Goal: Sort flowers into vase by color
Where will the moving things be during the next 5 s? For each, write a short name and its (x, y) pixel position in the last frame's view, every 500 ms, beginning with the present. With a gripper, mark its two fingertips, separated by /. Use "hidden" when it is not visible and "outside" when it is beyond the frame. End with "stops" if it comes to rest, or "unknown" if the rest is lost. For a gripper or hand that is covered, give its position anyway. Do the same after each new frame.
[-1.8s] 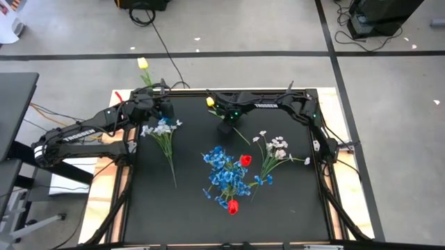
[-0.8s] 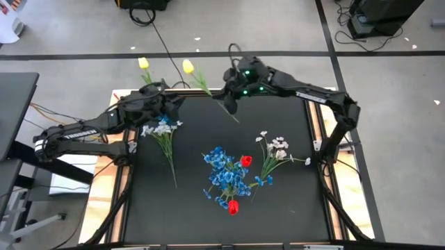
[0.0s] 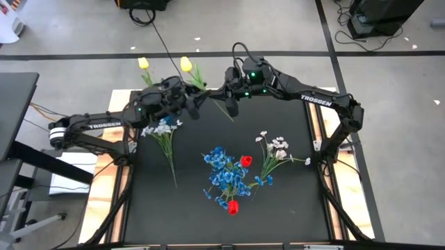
yellow tulip: (200, 82) (200, 84) (169, 85) (153, 83) (147, 80) (146, 81) (144, 89) (143, 89) (142, 89) (141, 90) (139, 93)
robot's left gripper: (205, 84)/(210, 91) (206, 84)/(206, 84) (175, 84)/(175, 84) (142, 79)/(142, 79) (146, 76)/(146, 76) (146, 78)/(146, 78) (142, 88)/(146, 87) (140, 93)/(149, 91) (136, 80)/(147, 79) (138, 86)/(148, 86) (133, 92)/(145, 93)
robot's right gripper: (210, 96)/(210, 96) (210, 96)/(210, 96) (218, 97)/(221, 91) (219, 99)/(223, 93) stops

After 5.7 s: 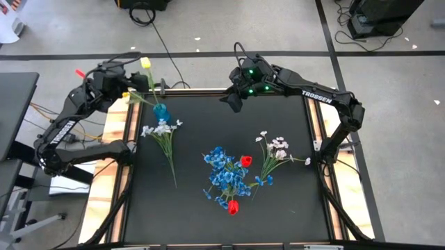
white flower bunch: (163, 141) (163, 141) (163, 141) (163, 141) (163, 141) (164, 141) (165, 141) (179, 137) (178, 95) (166, 68) (146, 68)
robot's left gripper: (126, 72)/(140, 73) (134, 69)/(143, 71) (171, 101)/(176, 105) (179, 131)/(186, 130) (168, 145)/(176, 143) (163, 146)/(173, 144) (167, 146)/(171, 145) (181, 144)/(181, 144) (189, 109)/(189, 109) (170, 73)/(170, 73) (149, 78)/(149, 78)
robot's right gripper: (220, 100)/(223, 94) (221, 97)/(224, 91) (217, 85)/(221, 78) (220, 79)/(223, 75) (222, 80)/(225, 76) (223, 83)/(226, 79) (225, 86)/(228, 82) (225, 85)/(229, 80) (225, 86)/(229, 82) (226, 89)/(230, 85) (227, 90)/(231, 86)

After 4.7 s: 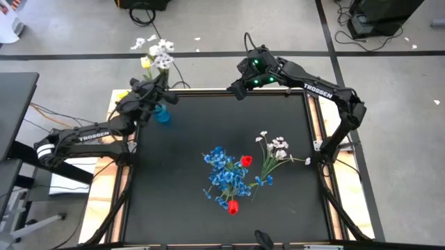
yellow tulip: (135, 98) (135, 98) (135, 98) (135, 98) (135, 98) (135, 98) (135, 97) (135, 95) (134, 96) (131, 90) (129, 86)
white flower bunch: (159, 64) (138, 70) (137, 58) (140, 57) (146, 85) (140, 79) (138, 75) (140, 75) (142, 81) stops
robot's left gripper: (165, 73)/(165, 73) (148, 78)/(148, 78) (153, 71)/(153, 72) (151, 67)/(151, 67) (158, 100)/(158, 100) (146, 88)/(146, 88) (143, 83)/(143, 83) (148, 84)/(148, 84) (140, 84)/(148, 85) (140, 76)/(153, 79) (134, 79)/(148, 84)
robot's right gripper: (227, 90)/(231, 86) (226, 90)/(231, 85) (225, 87)/(229, 83) (225, 87)/(229, 83) (224, 88)/(228, 84) (223, 86)/(227, 82) (222, 84)/(226, 80) (223, 84)/(227, 80) (224, 85)/(228, 81) (232, 95)/(237, 91) (237, 103)/(242, 99)

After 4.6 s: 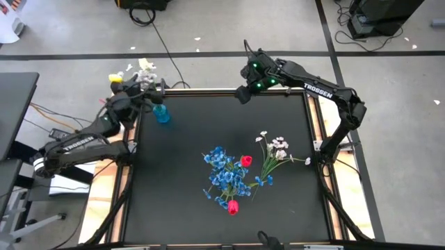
yellow tulip: (130, 89) (129, 85) (135, 92) (148, 94) (168, 92) (182, 89) (186, 90) (188, 91) (191, 96) (198, 85) (203, 81)
robot's left gripper: (139, 75)/(153, 78) (136, 78)/(149, 83) (149, 77)/(161, 82) (164, 84)/(172, 92) (183, 76)/(186, 85) (193, 71)/(194, 76) (197, 71)/(197, 76) (198, 73)/(197, 79) (206, 80)/(207, 86) (182, 80)/(186, 87) (205, 96)/(210, 104)
robot's right gripper: (234, 97)/(239, 93) (237, 103)/(242, 99) (238, 108)/(243, 104) (230, 114)/(232, 109) (198, 105)/(197, 100) (194, 97)/(194, 90) (188, 104)/(187, 97) (187, 100)/(188, 94) (187, 101)/(187, 100) (201, 74)/(201, 73) (200, 90)/(200, 89)

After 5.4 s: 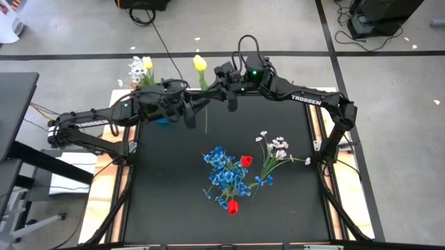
yellow tulip: (203, 83) (194, 78) (181, 75) (164, 78) (146, 81) (144, 82) (145, 85) (154, 84) stops
robot's left gripper: (205, 95)/(209, 101) (207, 99)/(207, 100) (181, 89)/(181, 90) (156, 89)/(157, 89) (150, 84)/(150, 84) (149, 83)/(150, 83) (152, 90)/(153, 90) (151, 91)/(159, 92) (154, 91)/(165, 96) (161, 95)/(171, 104) (180, 100)/(188, 111)
robot's right gripper: (200, 94)/(200, 94) (201, 96)/(201, 95) (221, 75)/(219, 69) (229, 75)/(227, 68) (230, 74)/(229, 67) (232, 67)/(232, 61) (232, 66)/(233, 59) (232, 66)/(232, 61) (246, 91)/(251, 89) (265, 123)/(272, 121) (266, 160)/(274, 158)

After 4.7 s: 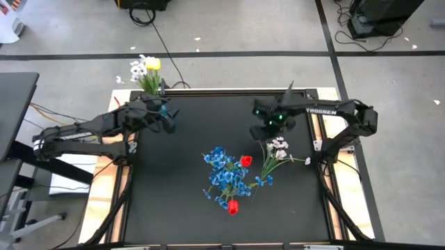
white flower bunch: (273, 156) (273, 156) (271, 155) (267, 150) (263, 146) (249, 128) (230, 100) (207, 90) (205, 84) stops
robot's left gripper: (171, 99)/(180, 109) (183, 104)/(190, 114) (185, 110)/(191, 120) (182, 117)/(188, 126) (182, 117)/(188, 126) (183, 116)/(190, 124) (191, 111)/(195, 119) (199, 110)/(202, 118) (201, 110)/(203, 118) (202, 103)/(205, 112) (207, 103)/(209, 109)
robot's right gripper: (263, 139)/(269, 137) (267, 168)/(278, 165) (255, 171)/(269, 173) (261, 165)/(272, 168) (266, 166)/(268, 166) (255, 142)/(256, 142) (231, 110)/(232, 110) (209, 110)/(209, 109) (203, 105)/(203, 104) (206, 97)/(206, 97) (207, 97)/(207, 96)

